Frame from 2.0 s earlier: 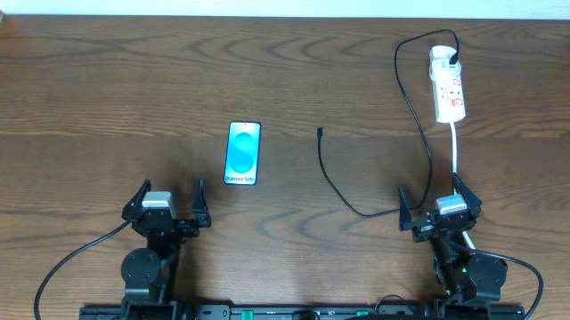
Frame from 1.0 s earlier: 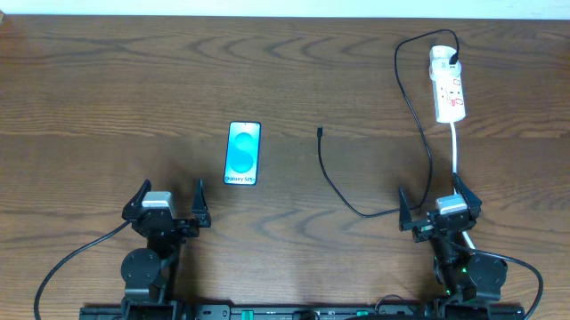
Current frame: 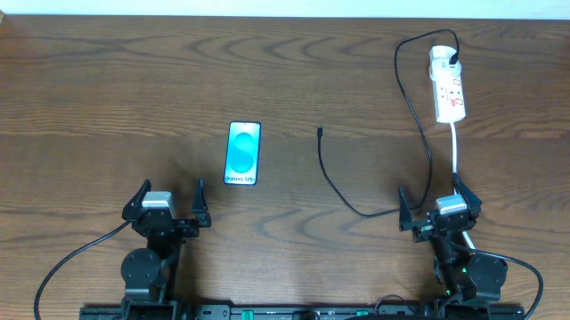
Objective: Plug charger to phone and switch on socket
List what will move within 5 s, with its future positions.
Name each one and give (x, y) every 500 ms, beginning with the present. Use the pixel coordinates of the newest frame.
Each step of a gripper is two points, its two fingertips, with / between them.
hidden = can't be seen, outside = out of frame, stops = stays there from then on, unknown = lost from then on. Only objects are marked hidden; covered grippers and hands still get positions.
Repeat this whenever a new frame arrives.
robot's left gripper: (149, 182)/(199, 183) (149, 182)/(199, 183) (149, 181)/(199, 183) (149, 181)/(199, 183) (149, 181)/(198, 183) (150, 182)/(199, 184) (149, 174)/(199, 176) (157, 145)/(208, 152) (165, 123)/(215, 128) (203, 125)/(247, 131) (211, 133)/(254, 137)

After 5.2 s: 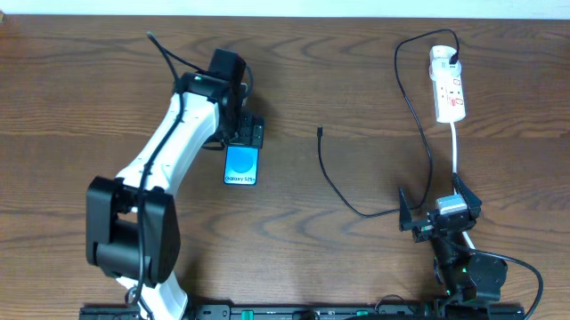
blue-screen smartphone: (242, 153) (242, 153) (242, 153) (242, 153) (242, 153) (240, 153) (240, 153) (240, 155) (236, 157) (232, 158) (241, 158)
robot's left gripper: (216, 137)/(258, 141) (220, 143)/(260, 146) (223, 146)/(262, 148) (222, 151)/(262, 151) (223, 153)/(262, 153) (225, 152)/(259, 152) (228, 152)/(256, 152) (228, 153)/(256, 152) (211, 144)/(241, 133) (218, 164)/(244, 142) (231, 168)/(253, 140)
robot's right gripper: (401, 188)/(450, 175) (401, 188)/(450, 175) (401, 188)/(450, 175) (401, 188)/(450, 175) (401, 188)/(450, 175) (401, 188)/(450, 175) (401, 188)/(450, 175) (401, 188)/(450, 175) (401, 188)/(450, 175) (401, 188)/(450, 175) (391, 193)/(437, 176)

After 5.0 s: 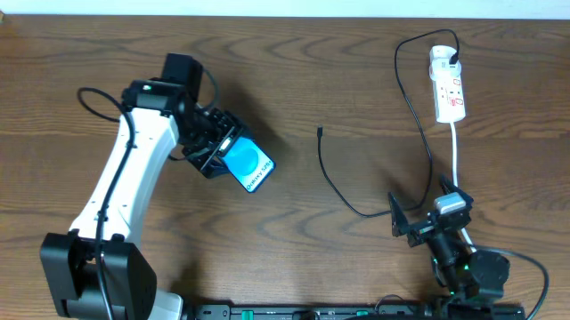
blue-screen smartphone: (241, 158) (240, 157) (239, 156) (241, 154) (252, 147) (262, 140) (251, 139) (241, 141) (240, 142) (237, 145) (236, 149)
robot's left gripper: (231, 168)/(253, 140) (223, 165)/(243, 137) (223, 164)/(243, 137) (236, 167)/(253, 135) (269, 160)/(277, 121) (267, 161)/(273, 122) (249, 158)/(253, 122) (238, 158)/(241, 124) (238, 159)/(241, 124) (236, 161)/(240, 127) (232, 167)/(237, 132)
robot's right gripper: (391, 193)/(437, 176) (394, 146)/(436, 131) (336, 121)/(369, 111) (331, 121)/(364, 115) (331, 119)/(364, 116) (330, 118)/(364, 117) (330, 108)/(356, 113) (277, 115)/(299, 115) (250, 130)/(276, 130) (231, 148)/(252, 148) (230, 144)/(246, 144)

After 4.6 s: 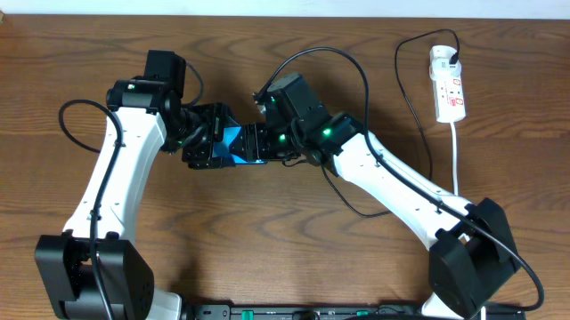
blue-screen smartphone: (236, 146) (236, 149) (237, 146) (239, 143) (241, 139) (257, 128) (289, 96) (298, 62) (289, 40) (282, 36) (274, 42)
robot's left gripper: (234, 163)/(238, 129) (233, 167)/(237, 132) (236, 161)/(239, 126) (238, 157)/(240, 122) (238, 156)/(240, 122) (243, 146)/(244, 127) (246, 118)/(255, 100) (264, 86)/(277, 71) (265, 59)/(278, 47) (263, 54)/(273, 34) (265, 49)/(275, 28)
robot's right gripper: (231, 149)/(251, 149) (230, 143)/(245, 144) (238, 134)/(249, 135) (240, 136)/(246, 136) (243, 135)/(243, 135) (259, 125)/(259, 125) (296, 97)/(296, 97) (309, 43)/(309, 43) (294, 37)/(294, 37) (296, 33)/(296, 33) (278, 45)/(278, 45)

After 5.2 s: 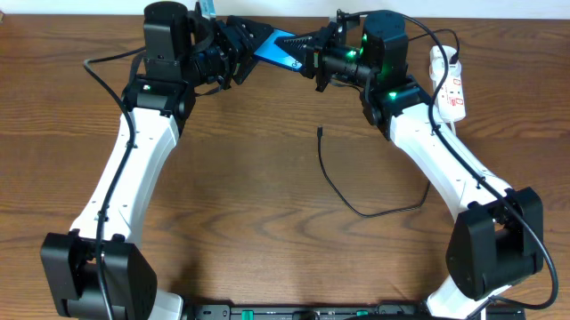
blue-screen smartphone: (270, 45) (269, 45) (269, 44) (268, 44) (271, 49) (274, 69) (271, 97) (253, 96) (236, 92) (226, 90) (226, 90)
robot's left gripper: (264, 48)/(273, 28) (263, 46)/(268, 30) (264, 41)/(265, 34) (264, 39)/(264, 36) (264, 40)/(264, 37) (264, 63)/(264, 61) (272, 93)/(273, 92) (237, 83)/(237, 82) (218, 79)/(218, 78) stops
robot's right gripper: (277, 45)/(277, 46) (276, 47)/(276, 47) (277, 46)/(277, 46) (277, 48)/(277, 48) (276, 48)/(278, 55) (293, 55)/(300, 65) (314, 99)/(327, 106) (321, 109)/(337, 111) (319, 120)/(328, 120) (318, 132)/(324, 132) (319, 131)/(325, 131)

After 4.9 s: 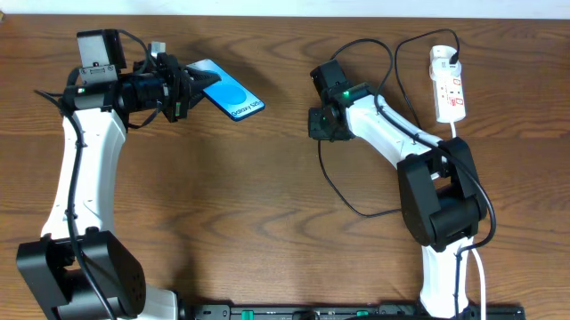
black charger cable: (420, 130) (420, 130) (420, 130) (421, 130) (426, 133) (430, 133) (432, 135) (432, 135) (432, 135) (429, 136) (425, 132)
robot's right gripper: (319, 131)/(325, 131) (319, 134)/(324, 134) (313, 136)/(319, 136) (318, 137)/(318, 137) (321, 146)/(321, 146) (322, 146)/(322, 146) (326, 152)/(326, 152) (319, 162)/(319, 162) (316, 164)/(320, 164) (317, 164)/(317, 164) (307, 148)/(307, 148)

